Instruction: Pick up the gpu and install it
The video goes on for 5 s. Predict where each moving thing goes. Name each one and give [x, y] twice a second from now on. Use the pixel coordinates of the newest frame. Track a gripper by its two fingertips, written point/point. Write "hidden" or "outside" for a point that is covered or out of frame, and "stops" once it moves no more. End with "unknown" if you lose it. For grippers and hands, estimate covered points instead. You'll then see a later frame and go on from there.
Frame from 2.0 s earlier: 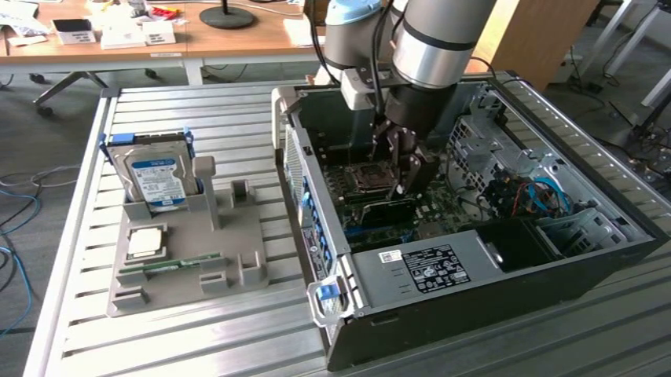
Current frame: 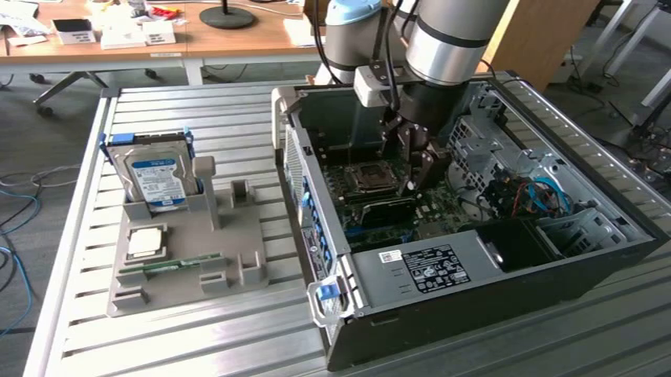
gripper: [387, 158]/[405, 193] [387, 157]/[405, 193] [387, 157]/[405, 192] [387, 157]/[405, 192] [387, 157]/[405, 192] [389, 162]/[402, 190] [390, 168]/[400, 187] [393, 174]/[397, 182] [395, 177]/[395, 178] stops

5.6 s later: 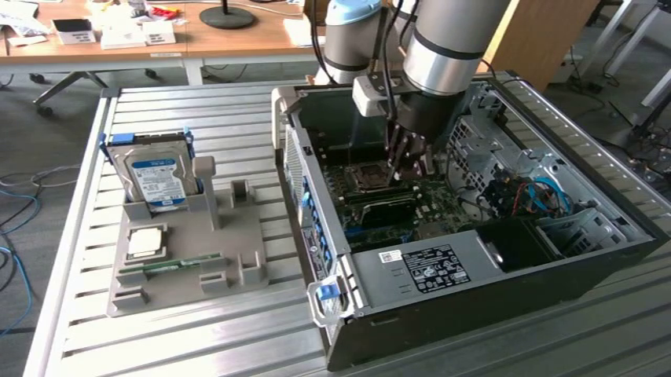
gripper: [393, 184]/[393, 184] [390, 185]/[390, 186] [387, 187]/[387, 187] [386, 190]/[386, 190] [384, 190]/[384, 190] [382, 193]/[382, 193] stops

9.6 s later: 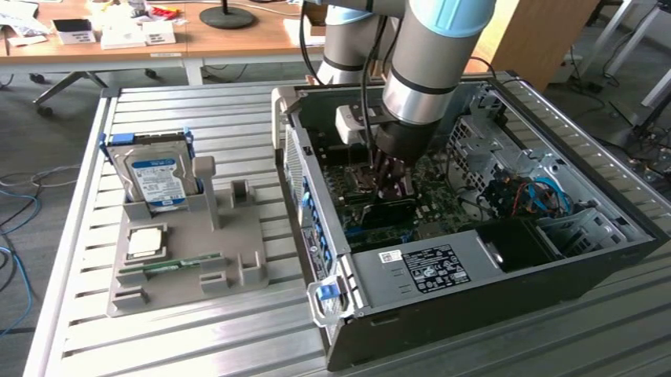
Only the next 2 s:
gripper: [378, 201]/[378, 201] [379, 196]/[379, 196] [381, 188]/[381, 189] [383, 181]/[383, 182] [385, 175]/[385, 176]

